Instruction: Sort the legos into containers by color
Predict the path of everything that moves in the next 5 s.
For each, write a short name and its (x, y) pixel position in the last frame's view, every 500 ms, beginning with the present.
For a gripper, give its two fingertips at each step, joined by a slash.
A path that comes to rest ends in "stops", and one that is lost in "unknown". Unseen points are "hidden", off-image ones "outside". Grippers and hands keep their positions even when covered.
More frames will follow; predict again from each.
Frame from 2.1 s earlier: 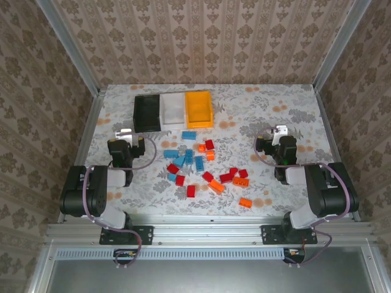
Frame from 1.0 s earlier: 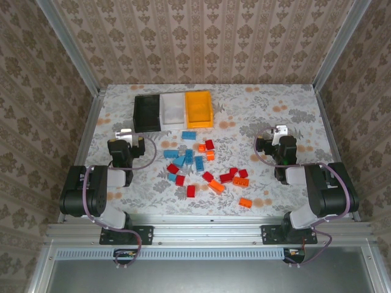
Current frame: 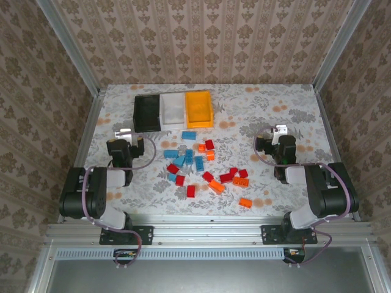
black bin: (147, 113) (147, 113) (147, 113) (152, 113) (162, 112) (170, 110) stops
white bin: (173, 111) (173, 111) (173, 111) (177, 110) (187, 108) (196, 108) stops
yellow bin: (199, 109) (199, 109) (199, 109) (203, 108) (213, 105) (222, 107) stops
robot's left gripper: (115, 140)/(137, 139) (81, 107)/(102, 93) (120, 117)/(135, 110) (131, 121)/(142, 118) (148, 118)/(153, 118) (158, 114)/(161, 114) (151, 117)/(168, 118) (145, 138)/(165, 134) (150, 156)/(169, 151) stops
robot's right gripper: (260, 136)/(281, 135) (259, 101)/(281, 105) (241, 136)/(258, 141) (232, 147)/(247, 149) (237, 156)/(252, 158) (242, 161)/(256, 163) (240, 177)/(257, 180) (238, 194)/(258, 199) (238, 198)/(255, 203) (239, 199)/(250, 203) (230, 187)/(241, 189)

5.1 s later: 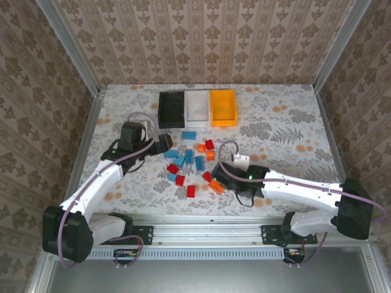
sloped orange lego brick: (216, 187) (216, 187) (216, 187) (216, 187) (216, 187) hidden hidden hidden hidden hidden (219, 110)
robot's left gripper: (150, 146)/(169, 141) (154, 143)/(165, 132) (156, 143)/(167, 133) (156, 145)/(167, 136) (157, 147)/(169, 139) (159, 173)/(171, 166) (160, 175)/(172, 167) (158, 176)/(171, 168) (156, 176)/(170, 167) (156, 174)/(169, 165) (159, 170)/(172, 161)
robot's right gripper: (227, 177)/(238, 179) (222, 123)/(232, 124) (219, 105)/(228, 105) (218, 111)/(228, 111) (218, 110)/(231, 109) (212, 183)/(227, 176) (212, 194)/(226, 187) (215, 193)/(221, 189) (217, 158)/(225, 156) (219, 111)/(226, 110) (217, 110)/(229, 108)

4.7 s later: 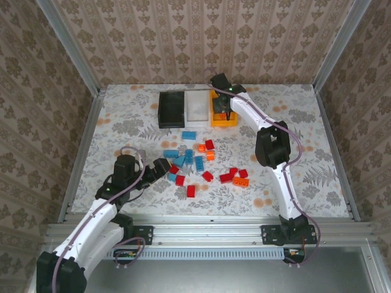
long orange lego brick: (241, 182) (241, 182) hidden hidden hidden hidden hidden hidden (223, 115) stops
robot's left gripper: (157, 174)/(170, 165) (162, 169)/(175, 161) (180, 177)/(195, 175) (179, 175)/(194, 173) (178, 176)/(194, 174) (175, 177)/(192, 174) (167, 171)/(183, 167) (149, 163)/(162, 153) (151, 167)/(164, 156) (151, 166)/(164, 155) (160, 155)/(178, 152)
robot's right gripper: (219, 109)/(228, 107) (220, 121)/(234, 119) (235, 181)/(255, 181) (232, 185)/(251, 186) (234, 185)/(251, 185) (237, 181)/(250, 181) (238, 173)/(251, 172) (220, 119)/(232, 119) (220, 110)/(232, 109) (215, 110)/(230, 110) (217, 138)/(233, 138)

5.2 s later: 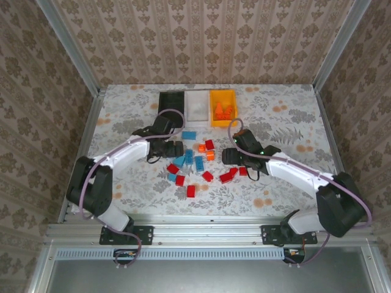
robot's left gripper: (158, 153)/(178, 152) (162, 154)/(180, 154) (166, 153)/(178, 153) (166, 132)/(179, 132) (166, 107)/(179, 105) (167, 111)/(183, 109) (177, 124)/(197, 124) (181, 139)/(200, 139) (182, 136)/(197, 136) (182, 138)/(194, 139) (182, 127)/(194, 128)
robot's right gripper: (226, 156)/(242, 156) (230, 158)/(247, 158) (231, 160)/(248, 159) (233, 159)/(249, 159) (234, 162)/(250, 162) stops

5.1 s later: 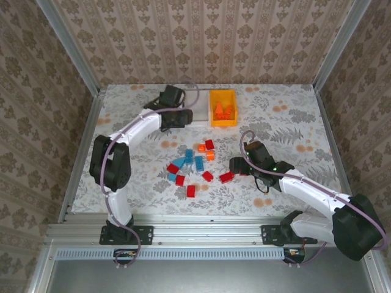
blue lego brick: (189, 156) (189, 156) (189, 156) (189, 156) (188, 156) (188, 156) (189, 149) (178, 128) (168, 112) (172, 113) (172, 113)
robot's left gripper: (176, 117)/(188, 118) (164, 110)/(179, 110) (163, 115)/(183, 115) (180, 152)/(195, 154) (184, 150)/(196, 152) (187, 153)/(194, 154) (190, 146)/(196, 147) (171, 112)/(178, 111) (166, 107)/(173, 107) (163, 110)/(181, 110) (194, 162)/(213, 165)

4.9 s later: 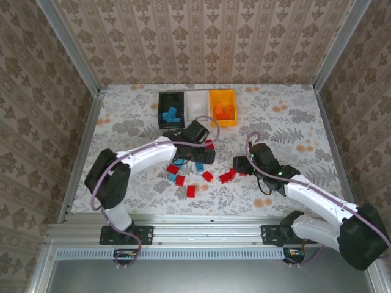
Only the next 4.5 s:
blue lego brick: (199, 164) hidden hidden hidden (198, 160) (199, 157) hidden (172, 106) (169, 108) hidden
robot's left gripper: (191, 155)/(210, 158) (196, 163)/(211, 163) (193, 163)/(209, 163) (194, 161)/(203, 160) (195, 159)/(201, 159) (197, 156)/(201, 156) (176, 112)/(181, 111) (171, 104)/(175, 104) (160, 100)/(173, 98) (172, 135)/(189, 138)

